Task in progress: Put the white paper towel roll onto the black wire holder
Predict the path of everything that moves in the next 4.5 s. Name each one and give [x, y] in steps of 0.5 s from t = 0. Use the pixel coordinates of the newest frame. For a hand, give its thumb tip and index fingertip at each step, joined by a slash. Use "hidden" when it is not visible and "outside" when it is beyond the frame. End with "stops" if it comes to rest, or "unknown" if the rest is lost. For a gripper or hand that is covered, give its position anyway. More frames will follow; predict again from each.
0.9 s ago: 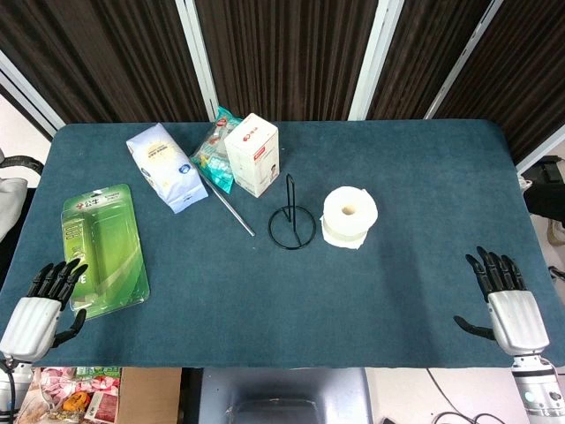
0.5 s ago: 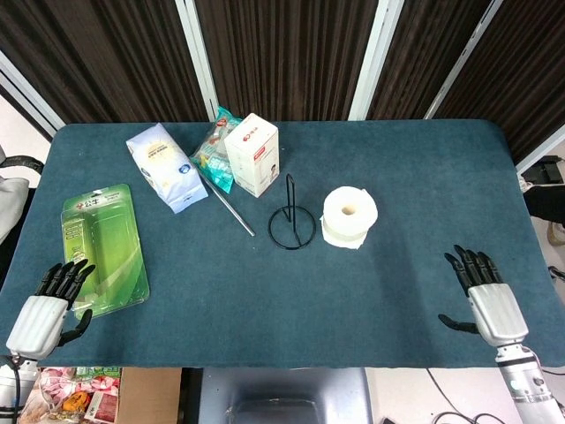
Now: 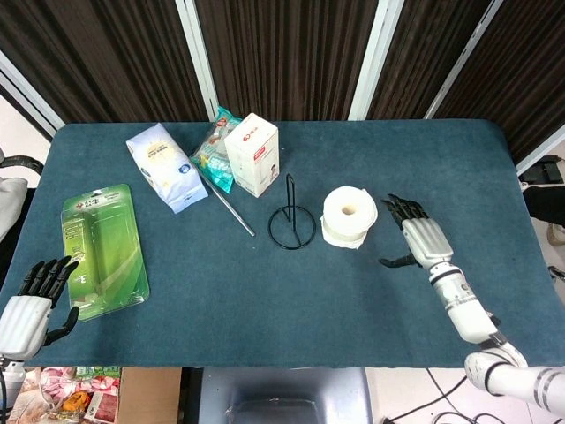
white paper towel roll: [349, 217] [349, 217] [348, 217] [350, 216] [345, 193] [327, 166] [300, 166] [292, 181] [289, 210] [289, 217]
right robot hand: [380, 261]/[381, 201] [356, 239]/[358, 184] [343, 238]/[344, 185] [345, 231]/[350, 185] [342, 213]/[348, 158] [324, 195]/[331, 124] [296, 193]/[303, 126] [291, 200]/[297, 135] [306, 210]/[309, 137] [333, 239]/[326, 168]

